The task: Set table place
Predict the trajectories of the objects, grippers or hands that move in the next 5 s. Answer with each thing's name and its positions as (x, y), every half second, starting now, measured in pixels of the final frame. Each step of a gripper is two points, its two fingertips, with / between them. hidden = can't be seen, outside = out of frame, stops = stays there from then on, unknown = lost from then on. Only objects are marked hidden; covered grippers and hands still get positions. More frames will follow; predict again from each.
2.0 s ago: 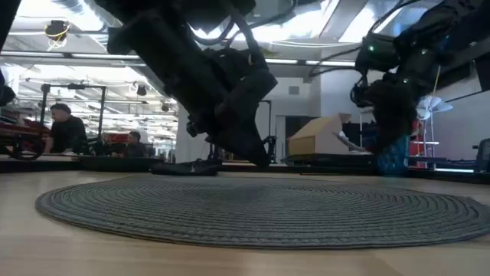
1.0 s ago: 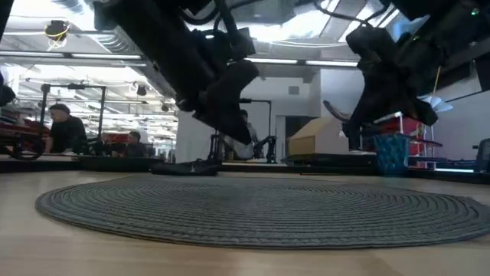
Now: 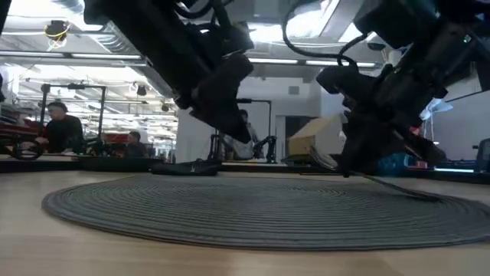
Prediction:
round gray woven placemat: (271, 212) (280, 213) (281, 213) (281, 213) (281, 213) (280, 214) (282, 214) (290, 212) (299, 209) stops
metal spoon: (372, 179) (383, 183) (389, 185) (388, 186) (388, 186) (388, 186) (390, 186) (397, 186) (405, 187) stops
left gripper: (246, 143)/(250, 140) (243, 146)/(247, 142) (242, 146)/(246, 143) (234, 150)/(238, 147) (214, 159)/(218, 157) (193, 168)/(198, 166) (160, 179)/(166, 178) (156, 183)/(162, 181) (175, 180)/(181, 178) (195, 176)/(199, 173) (214, 173)/(218, 170)
right gripper: (340, 172)/(346, 176) (353, 180)/(361, 185) (356, 182)/(369, 186) (360, 174)/(377, 178) (377, 158)/(390, 161) (395, 141)/(403, 143) (400, 137)/(406, 139) (391, 137)/(397, 139) (375, 135)/(381, 136) (346, 134)/(351, 136) (326, 138)/(331, 139)

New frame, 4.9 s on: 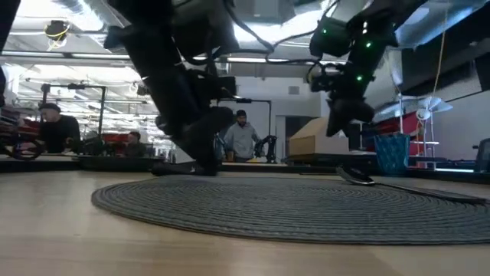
left gripper: (211, 173)/(215, 171) (223, 169)/(227, 167) (235, 166)/(239, 163) (247, 162)/(251, 159) (249, 162)/(253, 159) (247, 164)/(250, 162) (243, 166)/(247, 163) stops
right gripper: (327, 136)/(332, 136) (321, 147)/(327, 148) (316, 159)/(322, 160) (310, 170)/(318, 172) (309, 173)/(318, 173) (305, 176)/(312, 175) (305, 176)/(311, 176) (314, 176)/(318, 176) (319, 170)/(325, 170) (323, 176)/(328, 176) (329, 173)/(335, 173)

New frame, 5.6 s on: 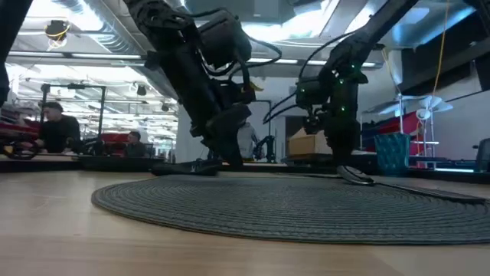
metal table knife: (319, 176) (319, 176) (309, 176) (300, 176) (300, 176) (300, 176) (300, 176) (299, 176) (296, 176) stops
right gripper: (337, 169)/(342, 169) (326, 177)/(332, 176) (322, 177)/(328, 177) (319, 177)/(324, 176) (322, 170)/(328, 170) (327, 166)/(332, 166) (331, 173)/(338, 173) (328, 178)/(336, 178) (323, 178)/(331, 178) stops

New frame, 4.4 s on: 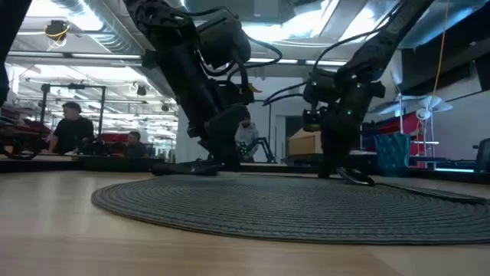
left gripper: (236, 169)/(240, 167) (236, 169)/(240, 167) (236, 169)/(240, 167) (236, 169)/(240, 167) (236, 169)/(240, 167) (234, 169)/(238, 166) (223, 165)/(242, 164) (216, 165)/(253, 165) (216, 172)/(252, 170) (215, 177)/(251, 175) (216, 177)/(250, 175)
right gripper: (319, 178)/(328, 179) (319, 178)/(328, 179) (321, 178)/(330, 179) (322, 178)/(329, 179) (320, 177)/(327, 177) (330, 178)/(336, 178) (328, 177)/(333, 178) (327, 177)/(333, 178) (326, 176)/(332, 177) (325, 175)/(330, 176) (322, 172)/(327, 173)

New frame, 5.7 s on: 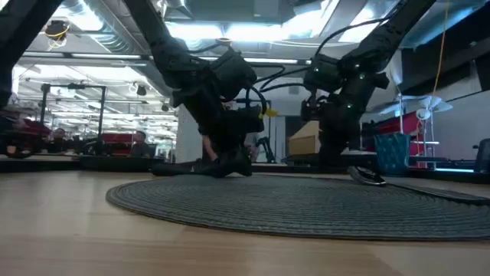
metal table knife: (297, 176) (297, 176) (297, 176) (297, 176) (297, 176) (296, 176) (294, 176) (290, 176) (285, 176) stops
left gripper: (217, 177)/(250, 176) (215, 176)/(248, 173) (214, 174)/(246, 171) (224, 156)/(249, 154) (231, 150)/(247, 149) (231, 154)/(242, 153) (230, 154)/(239, 153) (227, 154)/(236, 153) (225, 155)/(233, 153) (220, 160)/(228, 158) (221, 170)/(227, 169)
right gripper: (317, 168)/(323, 169) (310, 171)/(316, 172) (302, 175)/(309, 175) (302, 174)/(308, 174) (305, 175)/(310, 176) (307, 177)/(313, 177) (308, 177)/(316, 178) (311, 175)/(319, 176) (316, 173)/(323, 174) (316, 173)/(323, 174) (298, 167)/(307, 167)

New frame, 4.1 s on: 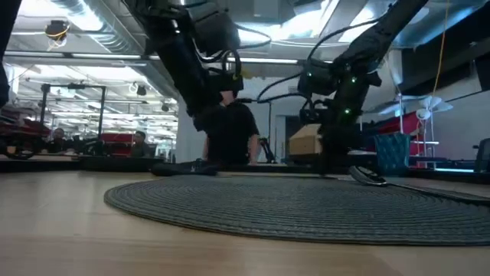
metal table knife: (285, 176) (283, 176) (283, 176) (283, 176) (282, 176) (281, 176) (277, 176) (270, 176) stops
left gripper: (224, 156)/(233, 154) (219, 161)/(226, 159) (222, 173)/(228, 172) (227, 176)/(232, 175) (232, 176)/(236, 175) (236, 176)/(240, 175) (241, 176)/(246, 176) (242, 176)/(246, 175) (241, 176)/(246, 175) (241, 176)/(245, 175) (238, 164)/(242, 162)
right gripper: (318, 175)/(325, 176) (316, 173)/(323, 174) (292, 165)/(302, 165) (283, 164)/(293, 164) (278, 168)/(286, 170) (273, 173)/(279, 176) (271, 176)/(277, 176) (262, 175)/(268, 176) stops

